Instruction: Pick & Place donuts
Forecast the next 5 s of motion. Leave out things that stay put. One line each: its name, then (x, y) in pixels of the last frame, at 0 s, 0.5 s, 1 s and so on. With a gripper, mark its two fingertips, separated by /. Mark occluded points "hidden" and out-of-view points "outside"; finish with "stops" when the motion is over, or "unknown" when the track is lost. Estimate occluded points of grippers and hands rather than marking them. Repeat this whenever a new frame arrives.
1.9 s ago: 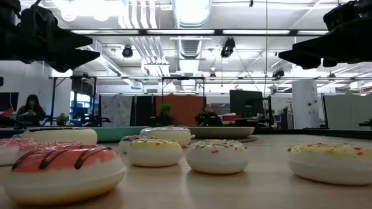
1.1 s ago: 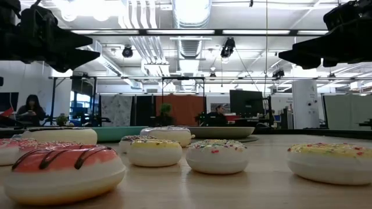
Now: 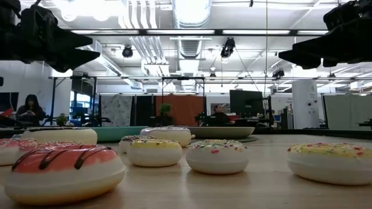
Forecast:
robot's left gripper: (97, 57)/(92, 47) (97, 58)/(92, 39) (97, 63)/(91, 41) (97, 65)/(93, 45) (101, 44)/(92, 24) (116, 32)/(103, 11) (102, 43)/(87, 25) (91, 66)/(75, 49) (67, 105)/(49, 96) (65, 126)/(46, 125) (68, 140)/(52, 143)
robot's right gripper: (292, 48)/(278, 56) (294, 18)/(279, 43) outside/(282, 27) (292, 23)/(276, 51) (279, 1)/(262, 27) (278, 6)/(261, 29) (314, 30)/(292, 47) (346, 63)/(312, 75) (333, 61)/(305, 70) (329, 60)/(304, 69) (328, 58)/(303, 68)

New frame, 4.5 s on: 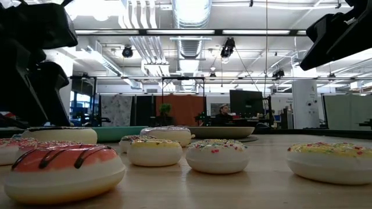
large chocolate-glazed donut: (59, 138) (60, 138) (60, 138) (64, 138) (71, 138) (75, 138) (75, 138) (75, 138) (76, 137) (82, 125) (93, 99)
robot's left gripper: (65, 126)/(46, 125) (68, 140)/(52, 143) (68, 141)/(55, 144) (68, 139)/(58, 141) (87, 106)/(77, 104) (80, 130)/(68, 131) (80, 136)/(62, 137) (81, 144)/(64, 149) (78, 144)/(70, 147) (88, 126)/(81, 127) (94, 100)/(89, 103)

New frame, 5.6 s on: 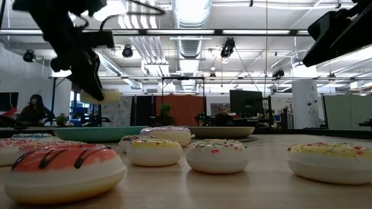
large chocolate-glazed donut: (101, 96) (105, 116) (108, 116) (114, 129) stops
robot's left gripper: (102, 96)/(102, 98) (107, 113)/(109, 115) (109, 113)/(112, 114) (112, 111)/(115, 112) (128, 84)/(131, 84) (127, 58)/(126, 54) (85, 55)/(77, 46) (84, 59)/(77, 51) stops
robot's right gripper: (333, 54)/(306, 65) (327, 52)/(303, 63) (327, 52)/(303, 62) (327, 52)/(303, 62) (327, 52)/(302, 62) (325, 51)/(299, 63) (322, 48)/(289, 60) (360, 64)/(298, 83) (356, 115)/(296, 119) outside/(293, 128) outside/(287, 158)

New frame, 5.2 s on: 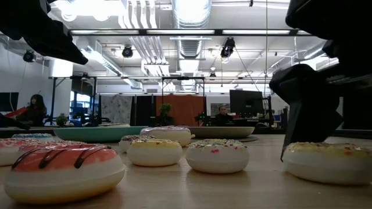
yellow sprinkled donut: (328, 163) (328, 163) (323, 161) (270, 80) (225, 71) (222, 98) (225, 110) (229, 123) hidden hidden hidden
robot's left gripper: (84, 59)/(77, 51) (85, 58)/(78, 50) (85, 58)/(78, 50) (85, 59)/(78, 50) (86, 58)/(78, 50) (86, 58)/(79, 50) (87, 57)/(81, 50) (87, 57)/(81, 50) (88, 57)/(81, 49) (87, 58)/(81, 50) (77, 70)/(71, 62)
robot's right gripper: outside/(288, 167) (359, 187)/(290, 164) (347, 181)/(293, 163) (280, 88)/(257, 90) (223, 76)/(221, 75) (218, 101)/(219, 101) (216, 126)/(221, 125) (223, 129)/(229, 127) (223, 129)/(229, 127) (218, 119)/(225, 117) (223, 76)/(226, 80)

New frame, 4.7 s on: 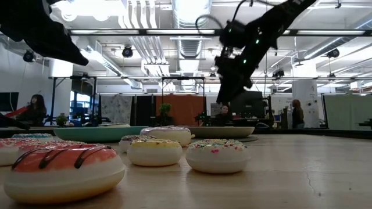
robot's left gripper: (85, 61)/(79, 53) (77, 70)/(71, 63) (56, 102)/(48, 99) (52, 110)/(44, 109) (42, 116)/(32, 117) (37, 121)/(25, 123) (36, 128)/(24, 132) (35, 132)/(22, 136) (37, 126)/(24, 129) (39, 122)/(24, 127) (42, 131)/(25, 139)
robot's right gripper: (216, 102)/(223, 102) (235, 62)/(232, 70) (267, 34)/(251, 49) (277, 21)/(255, 42) (277, 22)/(256, 42) (278, 21)/(257, 41) (279, 20)/(258, 41) stops

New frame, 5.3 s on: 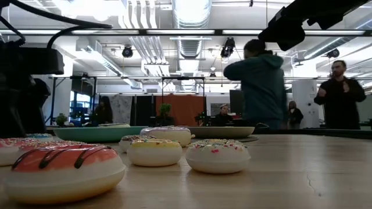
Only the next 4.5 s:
blue sprinkled donut: (33, 141) (33, 141) (33, 141) (33, 141) (33, 141) (33, 141) (36, 134) (69, 109) (137, 78) (183, 81)
robot's left gripper: (43, 138)/(27, 146) (44, 140)/(27, 148) (43, 141)/(28, 148) (42, 141)/(30, 147) (42, 141)/(29, 147) (41, 142)/(29, 147) (39, 143)/(28, 148) (68, 113)/(58, 114) (156, 75)/(157, 75) (189, 78)/(193, 76)

